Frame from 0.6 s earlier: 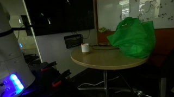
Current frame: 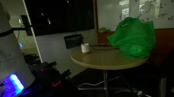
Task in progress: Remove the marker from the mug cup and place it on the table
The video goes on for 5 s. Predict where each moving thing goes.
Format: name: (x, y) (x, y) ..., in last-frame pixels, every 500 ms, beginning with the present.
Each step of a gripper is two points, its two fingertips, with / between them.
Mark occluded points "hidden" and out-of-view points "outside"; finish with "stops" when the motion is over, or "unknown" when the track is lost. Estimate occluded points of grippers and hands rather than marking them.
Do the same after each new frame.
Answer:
gripper: outside/(72, 6) (80, 18)/(74, 20) (83, 31)/(78, 30) (85, 36)/(80, 35) (85, 38)/(81, 37) (85, 39)/(81, 38) (85, 42)/(83, 41) (85, 44)/(83, 44) (86, 45)/(84, 45) (85, 46)/(84, 46) (84, 47)/(83, 47)

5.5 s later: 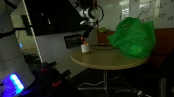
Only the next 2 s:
orange marker: (85, 42) (85, 37) (89, 44) (91, 50) (91, 56)
gripper: (84, 41)/(83, 41) (84, 37)/(83, 37) (89, 43)/(88, 43) (90, 50)/(90, 50) (91, 51)/(89, 50)

